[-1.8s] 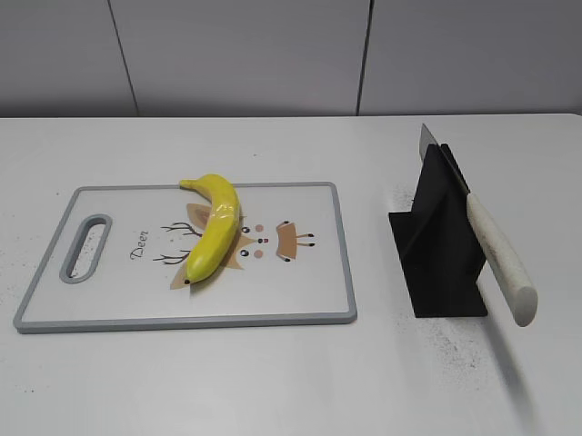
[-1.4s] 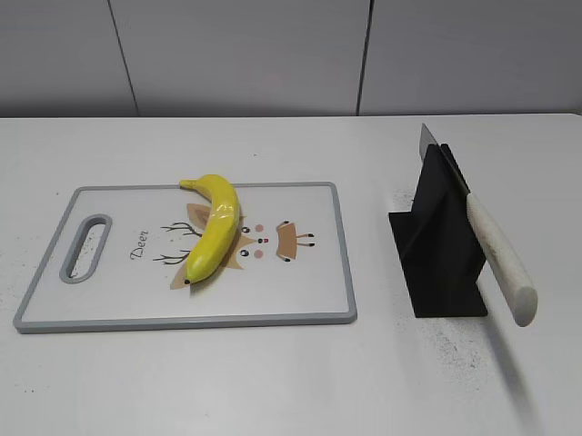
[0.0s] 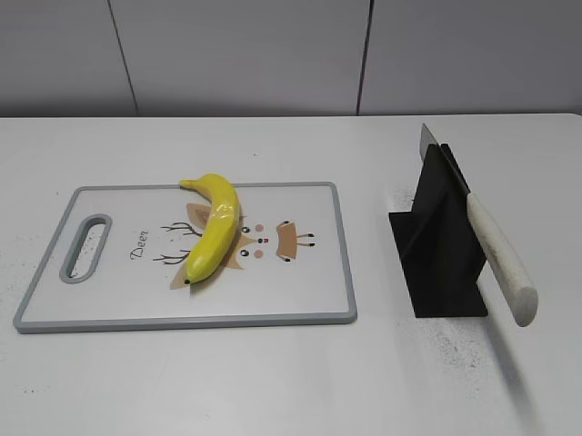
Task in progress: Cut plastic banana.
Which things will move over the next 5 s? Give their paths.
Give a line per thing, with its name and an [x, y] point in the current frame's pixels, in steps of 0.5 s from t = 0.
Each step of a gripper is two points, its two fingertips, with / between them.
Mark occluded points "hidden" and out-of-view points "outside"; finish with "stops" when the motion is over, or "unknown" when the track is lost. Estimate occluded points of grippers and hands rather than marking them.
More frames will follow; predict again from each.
white-handled kitchen knife: [476, 214] [476, 214] [476, 214] [478, 213] [487, 204] [497, 195] [504, 178] [492, 117] [440, 84] [328, 92] [268, 115]
robot's left gripper: outside outside outside outside outside outside outside outside outside outside [73, 54]/[83, 107]
robot's right gripper: outside outside [472, 251]/[534, 248] [460, 276]/[519, 272] [475, 284]/[493, 284] [487, 262]/[506, 262] [510, 208]/[530, 208] [516, 159]/[536, 159] [472, 86]/[485, 79] [388, 103]/[391, 92] [340, 131]/[337, 120]

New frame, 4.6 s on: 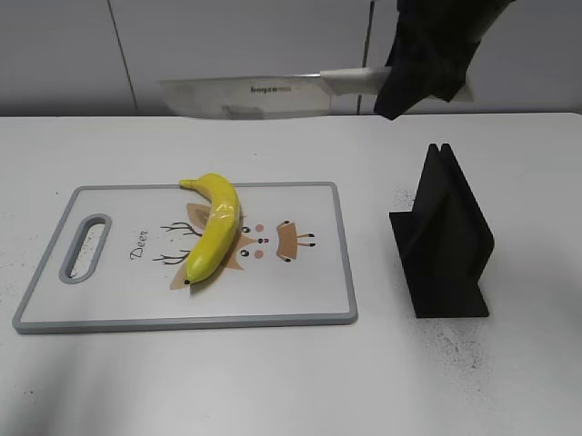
white-handled kitchen knife: [315, 93] [265, 115] [245, 113] [242, 128] [241, 191] [248, 170] [256, 149] [265, 129] [291, 125] [323, 111] [391, 65]
robot's left gripper: outside [91, 61]/[99, 113] [137, 118]/[138, 141] [147, 142]/[147, 142] [182, 208]/[182, 209] [173, 188]/[173, 189] [150, 157]/[150, 157] [154, 149]/[154, 160] [169, 123]/[177, 170] [121, 43]/[154, 86] [6, 142]/[63, 162]
robot's right gripper: [380, 110]/[382, 99] [334, 132]/[331, 121] [316, 124]/[313, 113] [312, 138]/[310, 127] [322, 219]/[322, 210] [325, 204]/[325, 194] [337, 142]/[337, 131] [341, 144]/[340, 133] [349, 140]/[349, 130] [376, 117]/[378, 106] [414, 63]/[427, 57]

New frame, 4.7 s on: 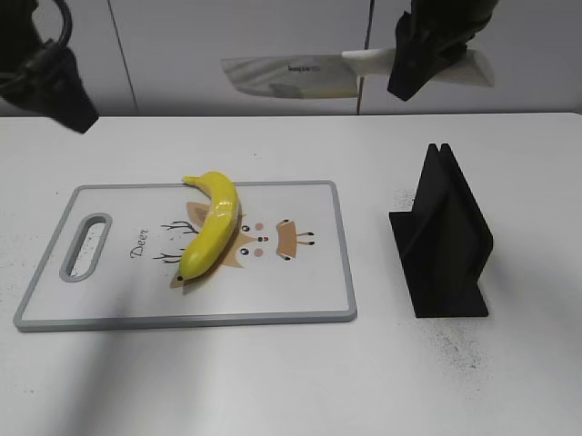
white-handled kitchen knife: [356, 73] [418, 59] [486, 114] [491, 149] [501, 168] [498, 184] [497, 182] [496, 181] [488, 200] [480, 213] [476, 214]
robot's left gripper: [56, 89]/[98, 123] outside/[32, 189] outside outside outside stops
robot's right gripper: [396, 92]/[403, 83] [445, 81]/[460, 76] [498, 149]/[517, 146] [502, 200]/[520, 199] [506, 208]/[525, 209] [501, 231]/[519, 232] [496, 232]/[514, 234] [493, 220]/[511, 223] [482, 243]/[499, 245] [468, 245]/[519, 252] [488, 176]/[558, 171]

